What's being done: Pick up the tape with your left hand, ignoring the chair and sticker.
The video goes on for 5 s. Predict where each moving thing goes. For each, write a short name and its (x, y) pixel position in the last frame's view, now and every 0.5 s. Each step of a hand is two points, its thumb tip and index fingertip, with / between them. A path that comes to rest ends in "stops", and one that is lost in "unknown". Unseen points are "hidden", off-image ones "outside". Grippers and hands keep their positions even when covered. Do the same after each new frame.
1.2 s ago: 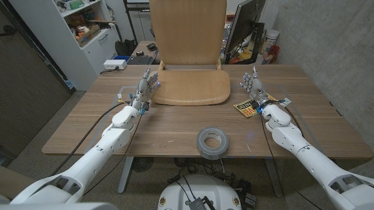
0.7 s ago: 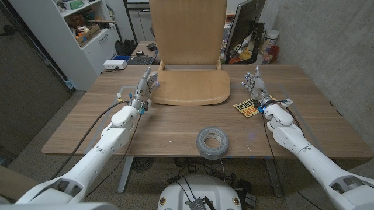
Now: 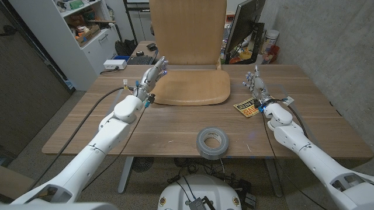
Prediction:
gray duct tape roll: (212, 143) (212, 143) (212, 143) (212, 143) (212, 143) (212, 143) (212, 143) (213, 145) (215, 147) (216, 147) (208, 129)
left robot hand: (164, 57)/(167, 62) (178, 65)/(181, 65) (192, 74)/(194, 68) (200, 91)/(203, 83) (206, 109)/(209, 100) (210, 127)/(215, 116) (206, 142)/(216, 127) (204, 148)/(217, 133) (203, 153)/(219, 138) (203, 156)/(215, 141) (201, 141)/(207, 128)

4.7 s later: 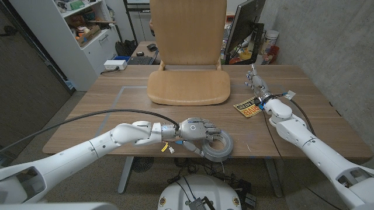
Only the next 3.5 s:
gray duct tape roll: (217, 146) (202, 118) (199, 98) (194, 75) (182, 53) (165, 32) (159, 27) (157, 26)
left robot hand: (203, 156)/(212, 141) (199, 131)/(204, 119) (203, 111)/(202, 99) (202, 89)/(197, 77) (192, 66)/(184, 54) (177, 44)/(165, 32) (172, 39)/(159, 26) (170, 37)/(156, 25)

